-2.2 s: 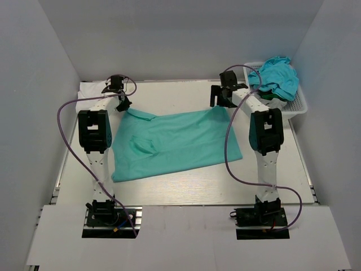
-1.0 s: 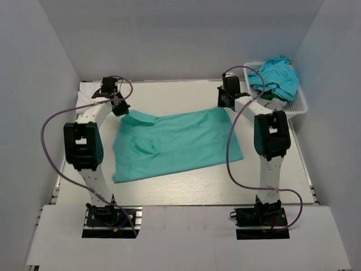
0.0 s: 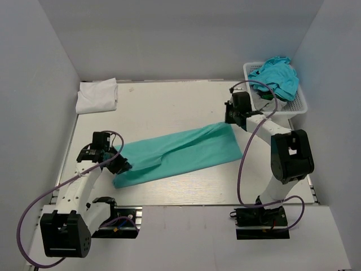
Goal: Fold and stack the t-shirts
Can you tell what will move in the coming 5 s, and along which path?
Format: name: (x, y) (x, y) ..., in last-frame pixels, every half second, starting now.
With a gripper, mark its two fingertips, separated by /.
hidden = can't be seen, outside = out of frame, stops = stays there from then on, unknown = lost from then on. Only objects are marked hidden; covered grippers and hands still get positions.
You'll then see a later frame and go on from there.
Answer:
teal t-shirt: (177, 155) (177, 155) (175, 155) (172, 143) (166, 136) (161, 135) (159, 133) (159, 133) (159, 133) (159, 132) (159, 129)
robot's left gripper: (128, 169)/(131, 166) (119, 162)/(132, 149) (131, 154)/(142, 142) (142, 101)/(152, 91) (191, 91)/(200, 87) (171, 87)/(182, 81) (156, 83)/(170, 77) (132, 141)/(145, 130) (128, 183)/(140, 172) (134, 177)/(135, 176) (138, 168)/(138, 168)
robot's right gripper: (227, 118)/(227, 118) (227, 126)/(243, 128) (208, 126)/(222, 127) (200, 164)/(212, 160) (195, 183)/(203, 175) (198, 172)/(209, 163) (197, 156)/(211, 149) (179, 170)/(189, 160) (173, 184)/(180, 171) (175, 178)/(177, 175) (176, 171)/(176, 171)

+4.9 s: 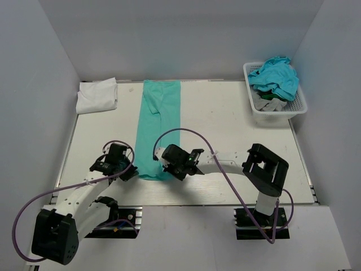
teal t-shirt: (159, 131) (159, 120) (158, 113) (159, 110) (160, 108) stops
robot's left gripper: (137, 173)/(137, 173) (140, 149)/(140, 149) (137, 119)/(137, 119) (139, 107)/(139, 107) (141, 106)/(141, 106) (133, 108)/(144, 97) (137, 121)/(149, 112) (145, 124)/(156, 116) (145, 125)/(156, 117) (135, 126)/(148, 118) (139, 136)/(146, 131)
robot's right gripper: (176, 174)/(176, 174) (178, 146)/(178, 146) (178, 121)/(178, 121) (178, 111)/(178, 111) (179, 110)/(179, 110) (172, 103)/(185, 96) (165, 114)/(176, 107) (164, 110)/(175, 108) (166, 108)/(176, 108) (171, 118)/(182, 116) (172, 132)/(184, 131)

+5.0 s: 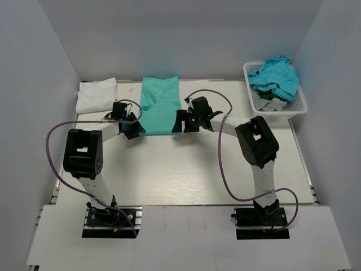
teal t-shirt: (160, 107) (161, 107) (160, 118) (161, 128) (162, 133) (161, 127) (161, 116) (162, 113) (163, 116) (167, 132) (175, 155)
robot's left gripper: (139, 135)/(145, 131) (144, 132)/(144, 132) (145, 146)/(145, 146) (140, 146)/(140, 146) (138, 140)/(138, 140) (138, 126)/(138, 126) (141, 104)/(144, 102) (146, 102)/(157, 93) (150, 114)/(161, 106) (153, 147)/(163, 139) (143, 145)/(156, 139)
robot's right gripper: (172, 132)/(183, 131) (175, 134)/(177, 134) (182, 139)/(182, 139) (186, 150)/(186, 150) (183, 144)/(183, 144) (181, 129)/(181, 129) (180, 107)/(180, 107) (181, 98)/(191, 101) (168, 109)/(178, 110) (176, 145)/(185, 142) (184, 149)/(196, 142)

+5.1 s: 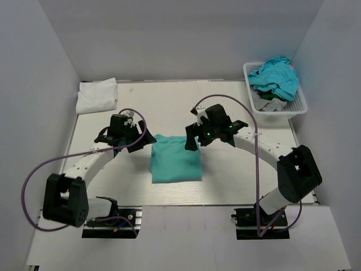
teal t-shirt: (176, 159) (176, 159) (174, 151) (175, 139) (178, 131) (178, 131) (179, 131) (177, 129) (160, 120) (136, 100) (119, 86)
robot's left gripper: (144, 146)/(156, 141) (155, 145)/(157, 144) (155, 135)/(155, 135) (154, 124)/(154, 124) (157, 119)/(157, 119) (151, 118)/(165, 112) (156, 132)/(166, 130) (162, 130)/(162, 130) (148, 107)/(148, 107) (122, 81)/(122, 81) (105, 70)/(105, 70)
robot's right gripper: (185, 147)/(197, 141) (194, 145)/(199, 144) (197, 140)/(197, 140) (199, 129)/(199, 129) (197, 119)/(201, 119) (195, 108)/(209, 107) (199, 120)/(213, 119) (208, 124)/(223, 123) (218, 121)/(235, 122) (221, 119)/(238, 120) (216, 117)/(233, 118)

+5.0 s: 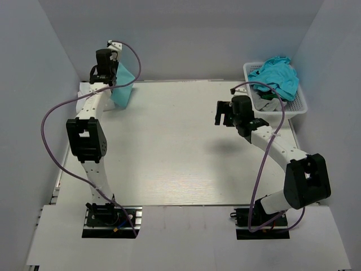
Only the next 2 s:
teal t-shirt: (120, 86) (108, 90) (101, 93) (97, 95) (94, 96)
robot's left gripper: (106, 69)/(106, 69) (87, 78)/(87, 78) (76, 86)/(77, 86) (71, 91)/(87, 87) (122, 91)/(139, 87)
robot's right gripper: (216, 117)/(233, 118) (214, 114)/(231, 114) (210, 116)/(226, 115) (206, 116)/(221, 116) (207, 122)/(222, 122)

